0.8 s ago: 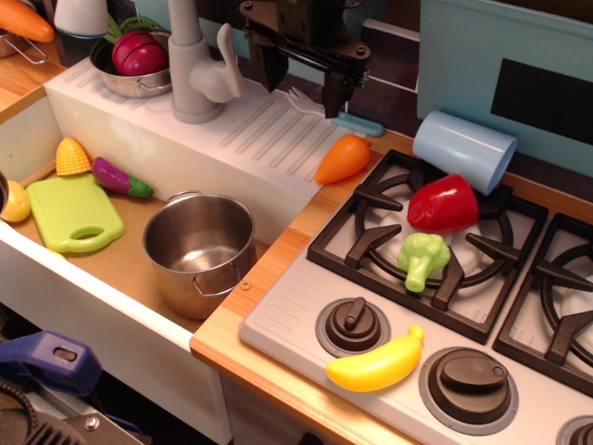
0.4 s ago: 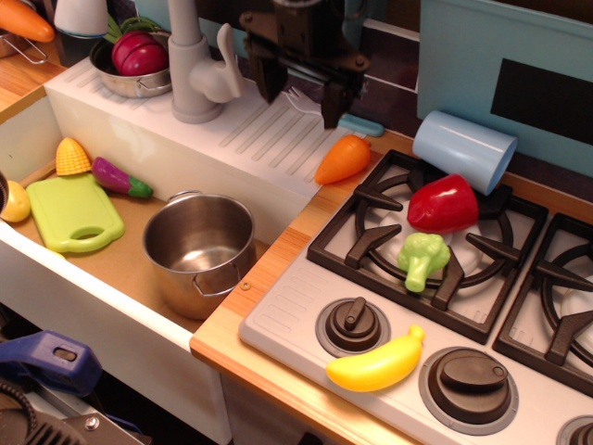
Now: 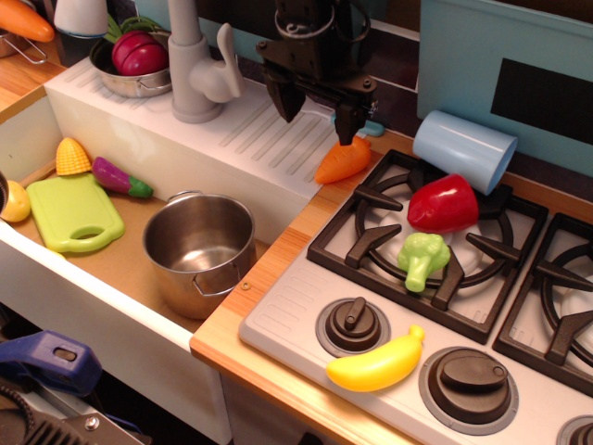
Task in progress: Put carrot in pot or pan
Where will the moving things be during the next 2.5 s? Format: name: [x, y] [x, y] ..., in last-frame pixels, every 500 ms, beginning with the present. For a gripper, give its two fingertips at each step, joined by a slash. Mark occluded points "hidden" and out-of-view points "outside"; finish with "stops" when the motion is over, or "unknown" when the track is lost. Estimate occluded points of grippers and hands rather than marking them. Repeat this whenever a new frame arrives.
orange toy carrot: [344, 159] [342, 158] [336, 156] [334, 154] [311, 159] [249, 144]
black robot gripper: [288, 121]/[346, 145] [303, 137]/[358, 156] [306, 153]/[358, 169] [313, 160]/[356, 172] [291, 165]/[330, 182] [226, 146]/[270, 168]

